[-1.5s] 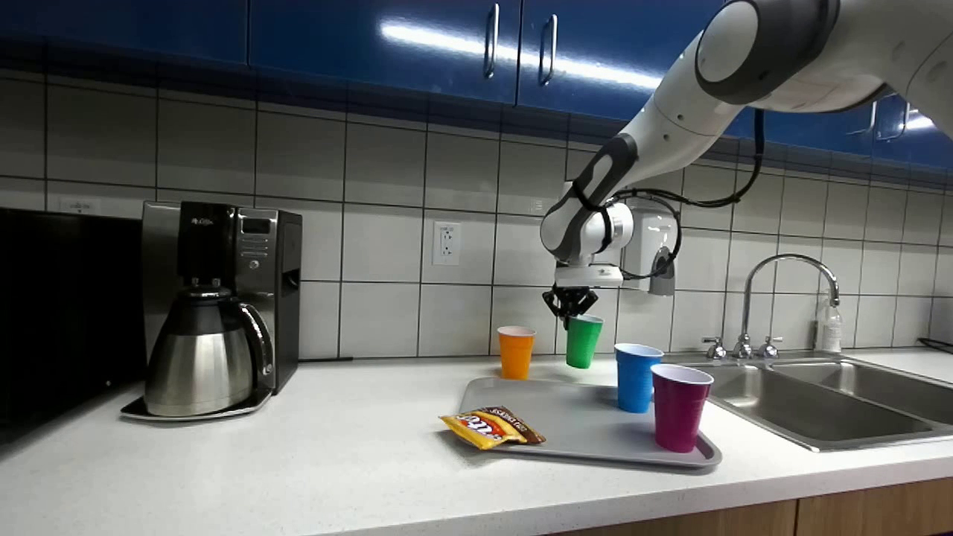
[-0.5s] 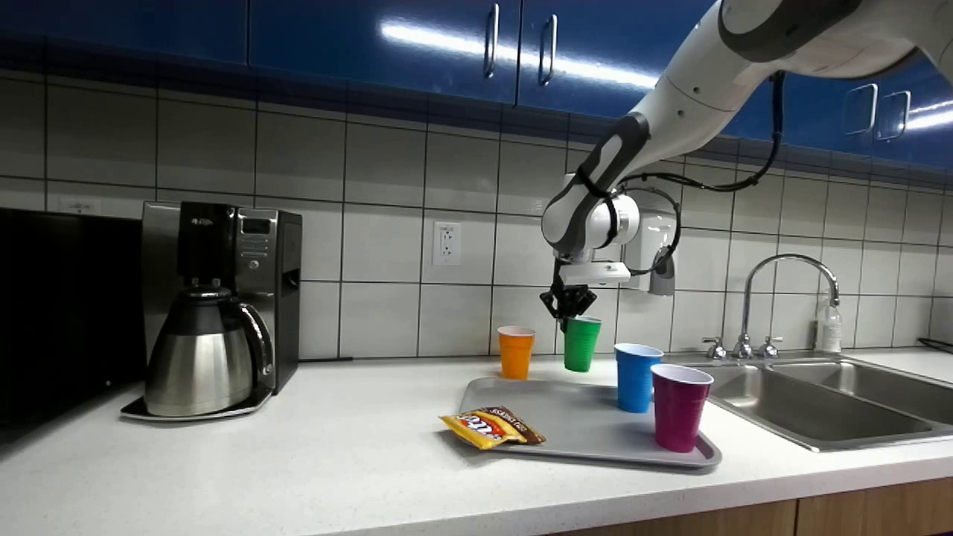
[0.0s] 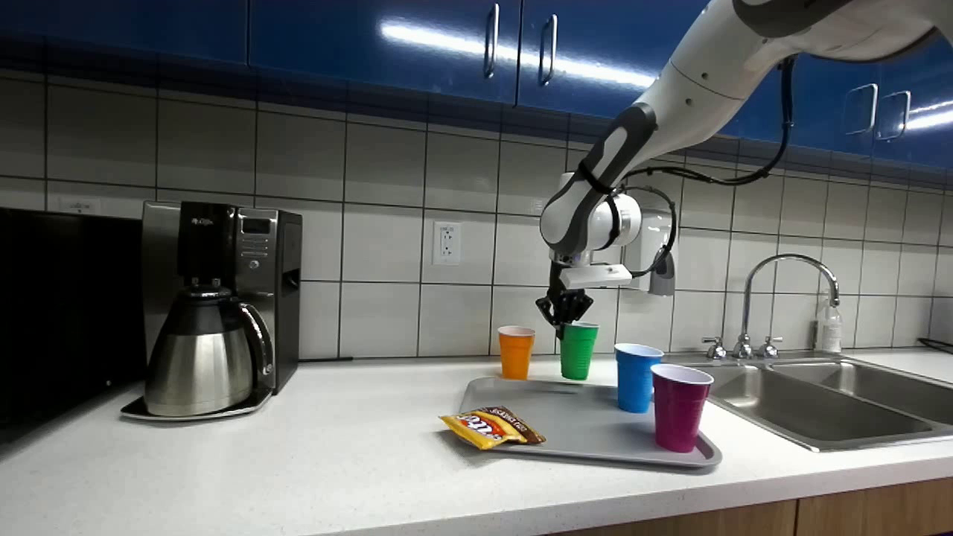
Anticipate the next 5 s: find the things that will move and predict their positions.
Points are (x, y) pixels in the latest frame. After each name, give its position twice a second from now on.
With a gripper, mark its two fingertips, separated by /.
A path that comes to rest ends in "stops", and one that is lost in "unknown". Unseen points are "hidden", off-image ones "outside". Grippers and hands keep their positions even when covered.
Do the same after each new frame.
green plastic cup: (578, 351) (578, 354) (578, 356) (578, 356) (578, 351) (583, 365) (581, 374) stops
gripper: (561, 338)/(560, 338) (559, 342)/(557, 343) (560, 349)/(559, 349) (560, 344)/(559, 344) (561, 339)/(560, 339) (567, 352)/(566, 353) (563, 361)/(562, 361) stops

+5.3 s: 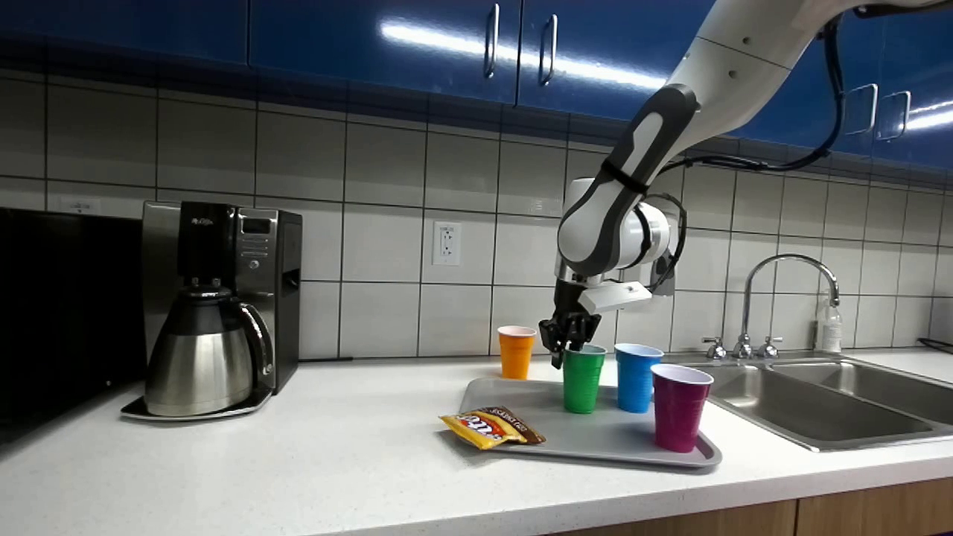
gripper: (570, 362)/(557, 367) (578, 349)/(548, 359) (578, 331)/(545, 339) (566, 325)/(532, 331) (544, 327)/(508, 331) (529, 325)/(494, 329) (522, 327)/(488, 331) (519, 330)/(485, 333) (518, 335)/(485, 339) (517, 338)/(488, 342) (507, 343)/(496, 344)

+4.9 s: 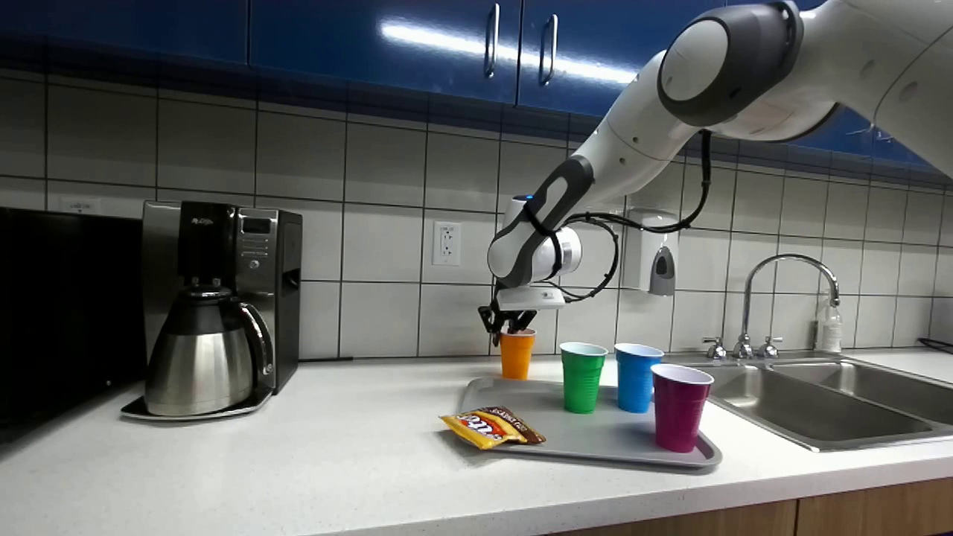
orange plastic cup: (515, 354) (518, 353) (519, 343) (517, 330) (515, 325) (514, 322) (518, 323) (519, 334) (520, 351) (519, 366) (515, 374)
gripper: (508, 343)/(495, 344) (504, 340)/(502, 341) (506, 330)/(505, 330) (502, 319)/(501, 319) (503, 311)/(503, 311) (496, 314)/(494, 315) (502, 308)/(501, 308) (502, 322)/(500, 323) (500, 343)/(499, 343) (501, 355)/(500, 356) (495, 362)/(494, 363)

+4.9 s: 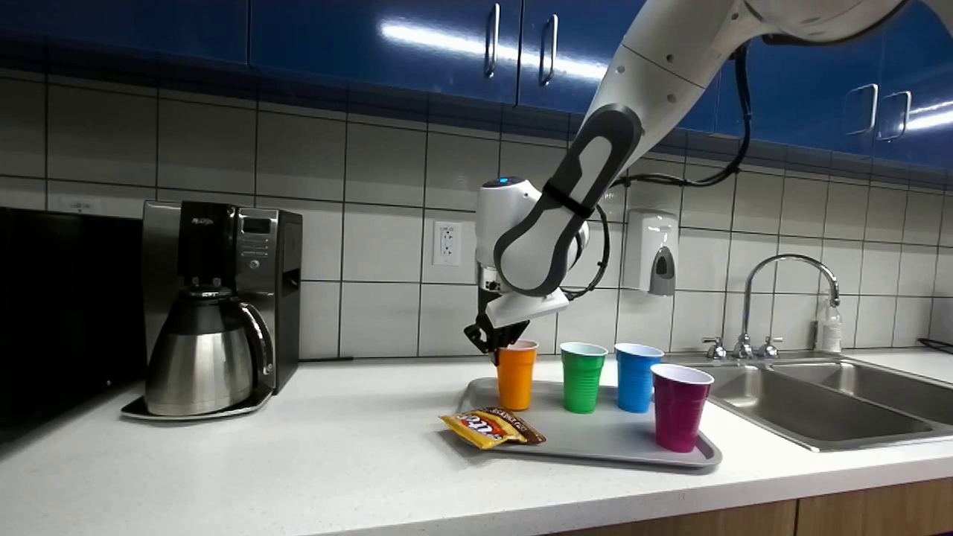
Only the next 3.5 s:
gripper: (496, 362)/(495, 363) (495, 361)/(491, 362) (505, 358)/(482, 366) (507, 341)/(467, 350) (511, 323)/(472, 331) (535, 303)/(495, 308) (568, 297)/(527, 299) (588, 301)/(544, 302)

